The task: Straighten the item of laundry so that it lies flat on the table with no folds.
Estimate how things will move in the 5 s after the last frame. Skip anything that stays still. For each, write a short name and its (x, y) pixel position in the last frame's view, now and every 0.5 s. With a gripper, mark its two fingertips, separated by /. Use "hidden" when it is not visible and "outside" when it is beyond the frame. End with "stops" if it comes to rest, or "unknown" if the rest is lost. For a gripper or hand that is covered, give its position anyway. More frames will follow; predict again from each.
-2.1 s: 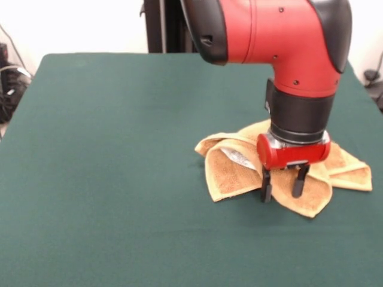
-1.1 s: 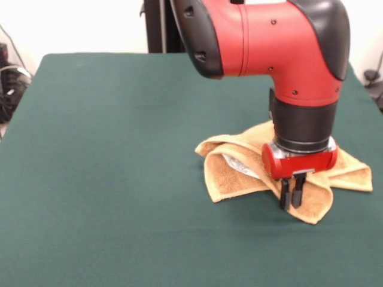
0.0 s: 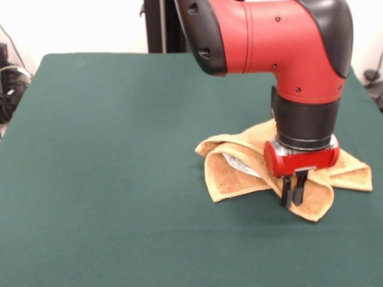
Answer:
orange towel: (282, 165) (280, 161) (277, 157) (274, 155) (273, 153) (272, 151) (270, 150) (269, 149) stops
gripper: (293, 214)/(293, 214) (294, 199)/(294, 199) (287, 184)/(287, 184) (283, 171)/(283, 171) (290, 161)/(290, 161) (282, 149)/(282, 149) (271, 140)/(271, 140) (265, 134)/(265, 134) (269, 130)/(269, 130) (265, 127)/(265, 127) (251, 119)/(251, 119)

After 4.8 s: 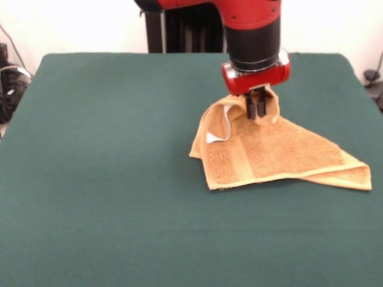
orange towel: (268, 148) (267, 146) (267, 146) (267, 145) (265, 144) (265, 144) (264, 143) (264, 141) stops
gripper: (259, 124)/(259, 124) (245, 114)/(245, 114) (244, 108)/(244, 108) (240, 106)/(240, 106) (224, 104)/(224, 104) (223, 102)/(223, 102) (222, 96)/(222, 96) (216, 83)/(216, 83) (215, 75)/(198, 79) (213, 75)/(192, 79) (206, 62)/(185, 66)

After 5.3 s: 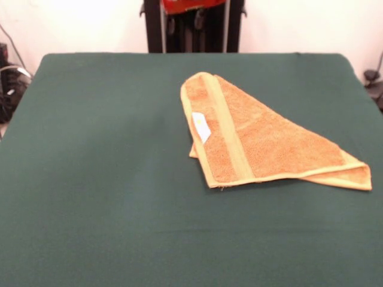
gripper: (196, 35)/(175, 39) (198, 26)/(176, 31) (213, 55)/(189, 59) (219, 85)/(195, 90) (230, 91)/(205, 96) (249, 101)/(225, 107) (250, 116)/(225, 122) (250, 133)/(226, 140) (246, 147)/(221, 153) (242, 157)/(215, 163) (238, 167)/(209, 172)

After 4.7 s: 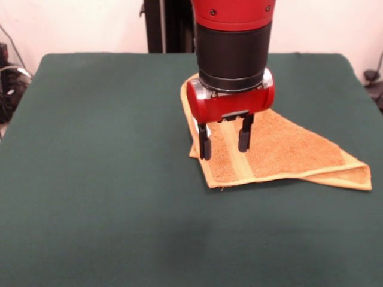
gripper: (240, 161)/(212, 167) (239, 172)/(210, 177) (246, 179)/(218, 186) (240, 183)/(213, 189) (234, 182)/(209, 188) (226, 173)/(201, 179) (218, 176)/(193, 181) (208, 183)/(183, 188) (208, 184)/(184, 190) (223, 183)/(198, 189) (237, 182)/(214, 189)

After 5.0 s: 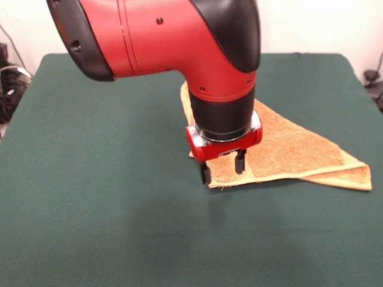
gripper: (237, 182)/(214, 189) (233, 181)/(210, 188) (226, 185)/(204, 192) (224, 189)/(202, 197) (230, 187)/(208, 195) (235, 187)/(212, 194) (239, 183)/(217, 191) (242, 169)/(221, 177) (233, 179)/(212, 187) (229, 198)/(208, 206) (231, 199)/(210, 207)

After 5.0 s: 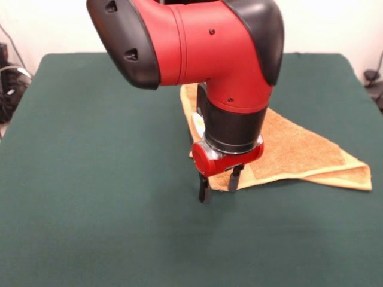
gripper: (231, 199)/(210, 207) (236, 196)/(215, 203) (238, 188)/(217, 196) (230, 184)/(208, 191) (221, 178)/(200, 187) (226, 169)/(207, 179) (216, 161)/(196, 171) (210, 173)/(191, 182) (221, 178)/(202, 188) (225, 179)/(206, 189) (225, 180)/(206, 190)

